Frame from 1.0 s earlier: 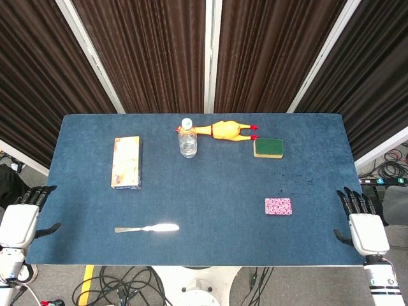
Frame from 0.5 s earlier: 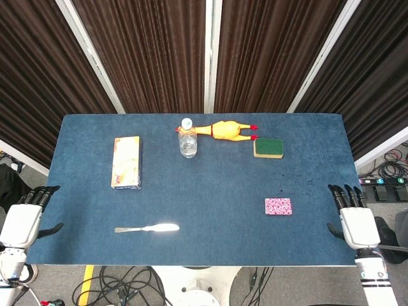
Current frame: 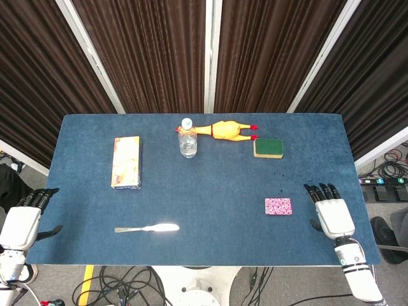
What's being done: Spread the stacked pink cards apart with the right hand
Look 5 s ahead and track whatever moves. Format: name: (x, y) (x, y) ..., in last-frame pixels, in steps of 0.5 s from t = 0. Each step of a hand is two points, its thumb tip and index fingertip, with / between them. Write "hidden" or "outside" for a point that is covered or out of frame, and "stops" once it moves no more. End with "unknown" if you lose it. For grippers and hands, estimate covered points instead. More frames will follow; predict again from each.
pink playing cards: (279, 206) (279, 206) (279, 206) (279, 206) (279, 206) (279, 206) (278, 206) (278, 205) (278, 201) (277, 190) (273, 176)
left robot hand: (62, 226)/(59, 189) (57, 226)/(54, 189) (58, 228)/(54, 191) (57, 228)/(54, 192) (56, 229)/(53, 193) (56, 230)/(53, 194) (55, 230)/(52, 194) (55, 231)/(52, 194) (55, 232)/(52, 195) (53, 232)/(50, 196) (47, 233)/(43, 197)
right robot hand: (311, 220)/(305, 185) (302, 219)/(292, 183) (289, 216)/(280, 188) (283, 215)/(275, 191) (281, 216)/(273, 193) (281, 216)/(273, 195) (280, 215)/(273, 195) (280, 215)/(274, 195) (280, 211)/(275, 191) (279, 200)/(273, 180) (276, 185)/(269, 165)

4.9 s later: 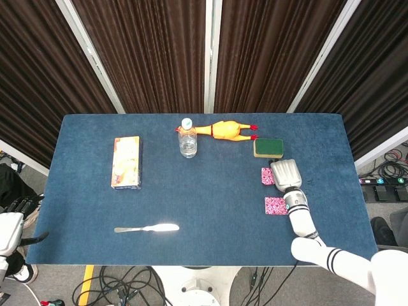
pink playing cards: (275, 176) (266, 175) stops
pink playing cards: (279, 206) (279, 206) (279, 206) (279, 206) (279, 206) (278, 206) (277, 206) (280, 203) (299, 197) (312, 198) (309, 200)
right robot hand: (277, 185)/(270, 166) (271, 185)/(263, 163) (272, 191)/(263, 167) (283, 213)/(273, 188) (281, 216)/(272, 191) (279, 216)/(270, 193) (278, 216)/(270, 193) (281, 213)/(273, 191) (301, 208)/(294, 186) (314, 208)/(307, 186) (311, 211)/(303, 187)

